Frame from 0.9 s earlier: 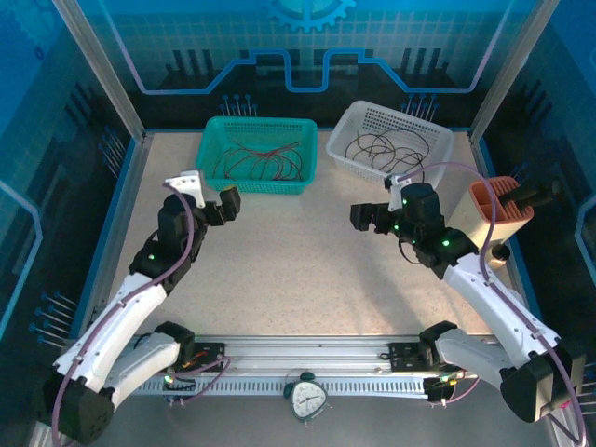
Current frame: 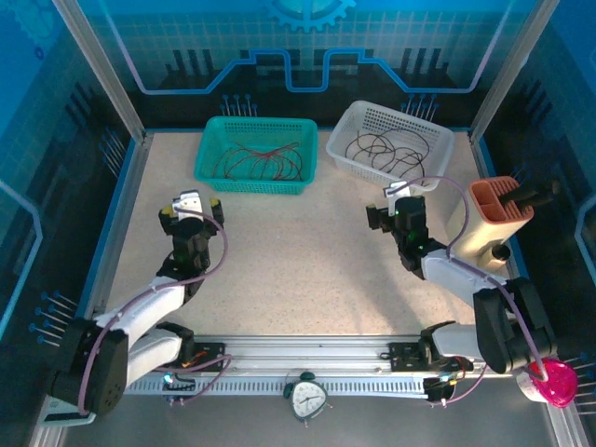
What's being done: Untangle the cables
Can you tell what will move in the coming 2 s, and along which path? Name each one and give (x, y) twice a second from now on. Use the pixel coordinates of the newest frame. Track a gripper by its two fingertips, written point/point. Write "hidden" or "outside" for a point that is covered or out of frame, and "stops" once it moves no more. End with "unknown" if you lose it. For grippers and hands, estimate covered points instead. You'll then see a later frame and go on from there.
robot's left gripper: (173, 206)/(209, 200) (176, 212)/(210, 207) (189, 208)/(221, 207) stops

